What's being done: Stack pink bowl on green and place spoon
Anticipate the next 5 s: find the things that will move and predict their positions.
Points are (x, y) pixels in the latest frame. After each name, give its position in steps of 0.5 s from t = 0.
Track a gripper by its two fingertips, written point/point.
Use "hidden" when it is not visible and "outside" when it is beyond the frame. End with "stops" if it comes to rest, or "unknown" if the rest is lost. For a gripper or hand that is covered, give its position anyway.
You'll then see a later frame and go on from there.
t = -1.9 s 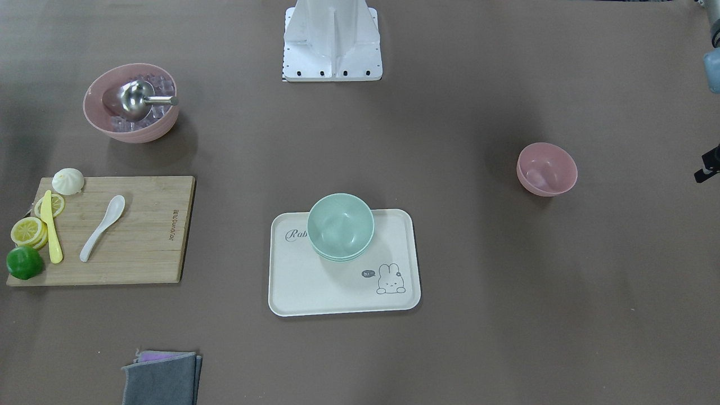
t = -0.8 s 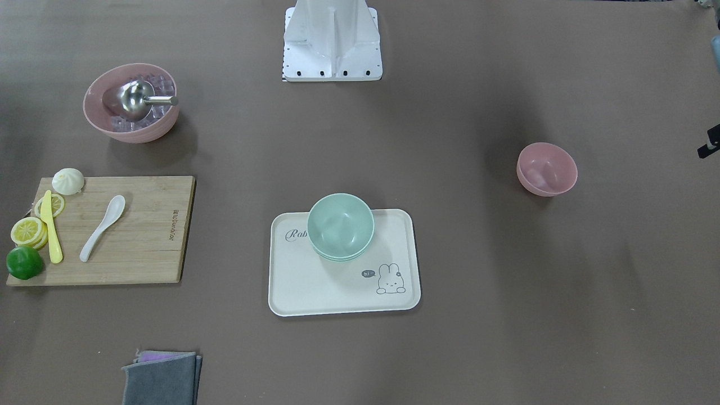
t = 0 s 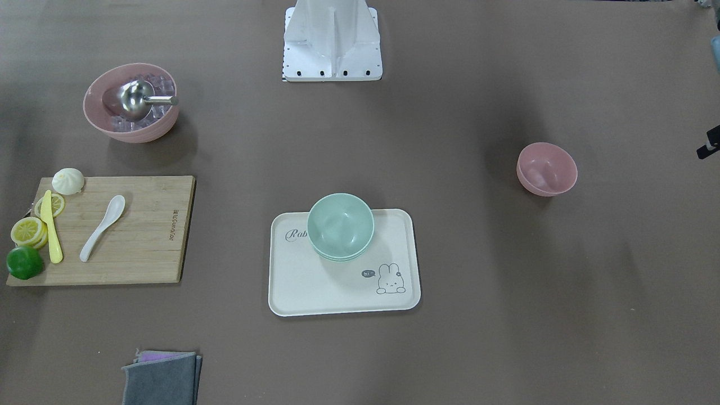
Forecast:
small pink bowl: (547, 169) (547, 169) (547, 169) (545, 169) (544, 169) (541, 169) (513, 174) (433, 179) (349, 183) (334, 202) (331, 206)
robot's left gripper: outside/(699, 157) outside/(699, 158) (718, 171)/(678, 164) (636, 178)/(603, 173) (585, 172)/(559, 168) (563, 171)/(562, 170) (531, 178)/(529, 178) (450, 177)/(448, 177) (382, 182)/(380, 182) (368, 199)/(366, 199) (365, 203)/(364, 203)
robot's right gripper: outside outside outside outside (29, 189)/outside (37, 191)/outside (58, 202)/(10, 209) (92, 225)/(48, 228) (104, 228)/(63, 226) (120, 227)/(82, 221) (124, 235)/(88, 229)

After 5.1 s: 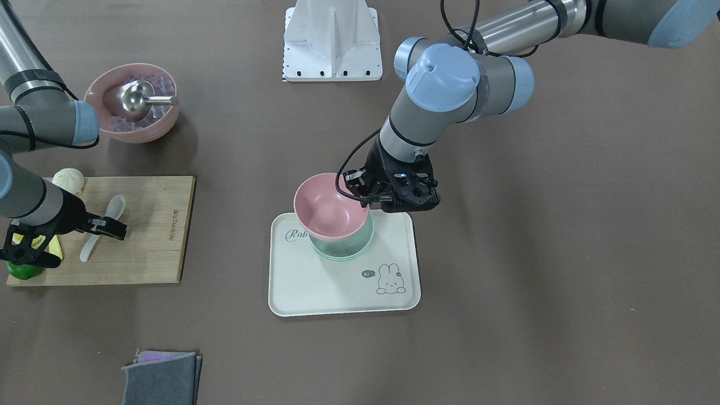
small pink bowl: (331, 207) (335, 213) (339, 220) stops
white spoon: (105, 225) (115, 231) (126, 237) (169, 239) (240, 239) (312, 239) (329, 239) stops
robot's left gripper: (365, 203)/(363, 203) (364, 202)/(363, 202) (372, 208)/(368, 208) (410, 200)/(375, 196) (485, 174)/(448, 166) (501, 174)/(464, 165) (500, 178)/(463, 170) (526, 187)/(488, 180) (636, 179)/(596, 168) (699, 173)/(657, 163) (709, 172)/(669, 164)
robot's right gripper: (124, 236)/(89, 229) (115, 234)/(102, 232) (122, 241)/(119, 240) (186, 263)/(183, 262) (287, 254)/(284, 253) (327, 243)/(324, 242) (288, 237)/(253, 228) (158, 251)/(119, 248) (18, 241)/outside outside outside

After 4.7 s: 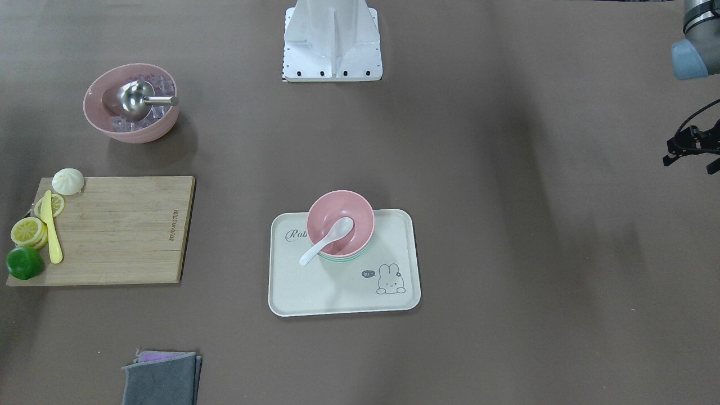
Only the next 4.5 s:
robot's left gripper: (707, 172)/(666, 163) (709, 174)/(670, 167) (709, 181)/(669, 175) (709, 181)/(668, 175) outside/(686, 175) outside/(715, 166) outside outside stops

